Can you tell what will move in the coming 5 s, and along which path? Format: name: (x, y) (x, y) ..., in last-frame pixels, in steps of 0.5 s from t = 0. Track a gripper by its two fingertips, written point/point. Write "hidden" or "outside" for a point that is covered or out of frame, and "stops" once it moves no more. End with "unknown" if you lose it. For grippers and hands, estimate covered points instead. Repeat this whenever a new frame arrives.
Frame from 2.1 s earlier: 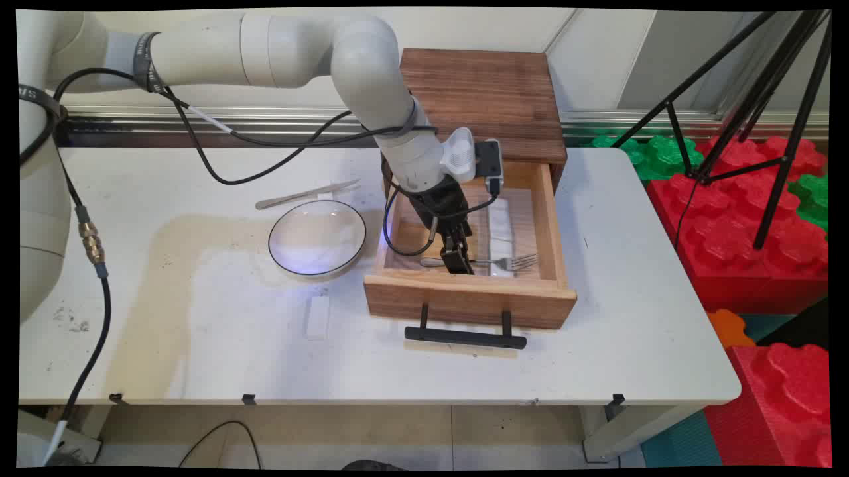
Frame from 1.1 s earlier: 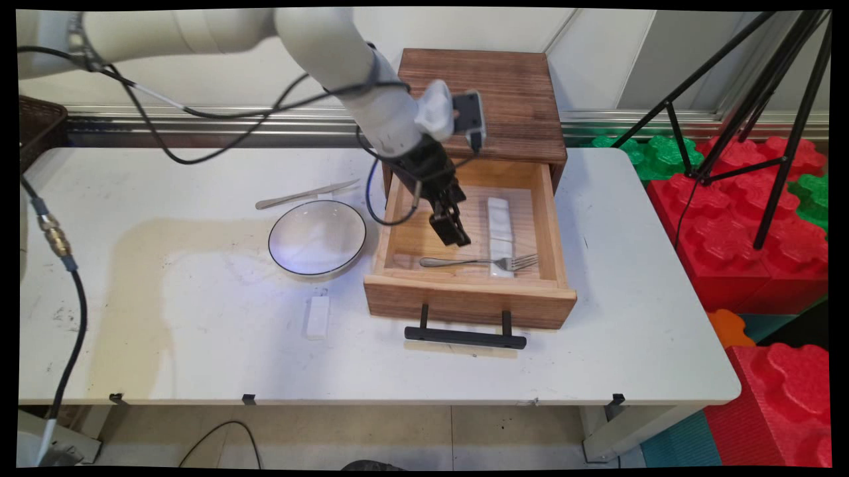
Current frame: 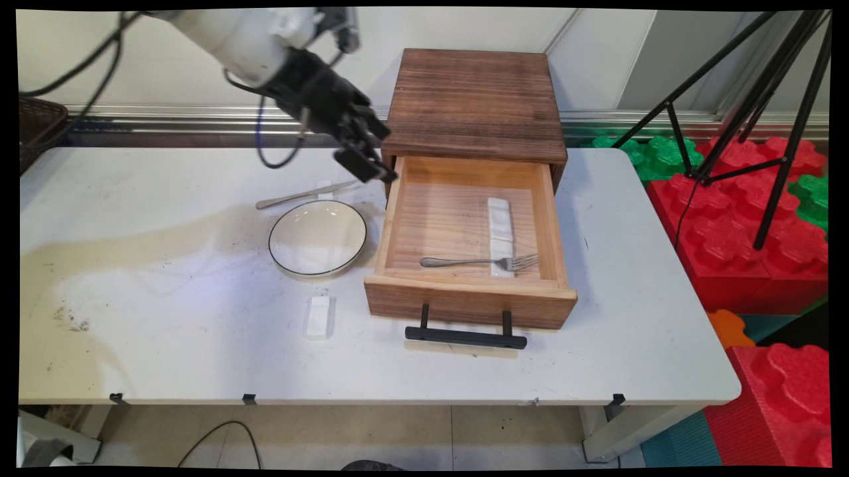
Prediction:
black robot gripper: (393, 178)/(386, 134) (343, 170)/(335, 128) (309, 165)/(299, 125) (291, 169)/(282, 130) (280, 174)/(273, 137) (280, 180)/(275, 144) (287, 186)/(284, 151) (298, 193)/(296, 160) (302, 199)/(302, 167) (305, 198)/(305, 182) (299, 194)/(299, 186)

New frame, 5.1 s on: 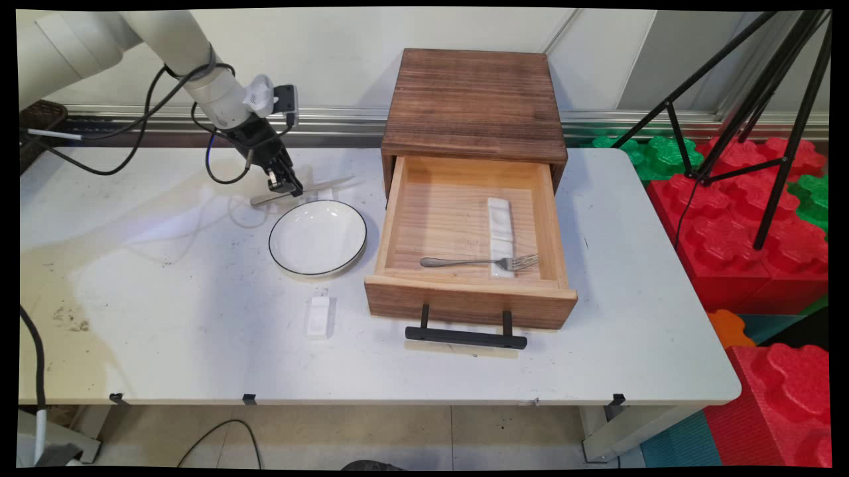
silver table knife: (304, 189) (286, 173) (283, 143) (289, 107) (315, 83) (352, 78) (392, 89) (433, 111) (460, 141) (472, 171) (471, 187)
black robot gripper: (299, 193)/(299, 187) (284, 177)/(283, 170) (282, 148)/(280, 141) (286, 114)/(285, 106) (310, 90)/(310, 83) (346, 86)/(346, 79) (385, 97)/(385, 89) (425, 118)/(425, 110) (452, 147)/(452, 139) (464, 176)/(464, 169) (464, 191)/(464, 185)

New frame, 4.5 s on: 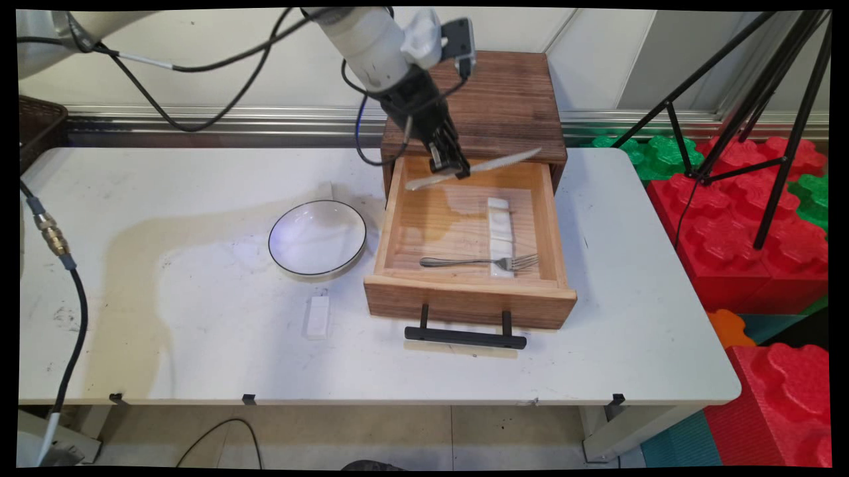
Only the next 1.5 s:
silver table knife: (472, 170) (471, 186) (469, 201) (468, 212)
black robot gripper: (464, 175)/(464, 168) (464, 190)/(464, 184) (463, 206)/(463, 199) (463, 216)/(463, 209)

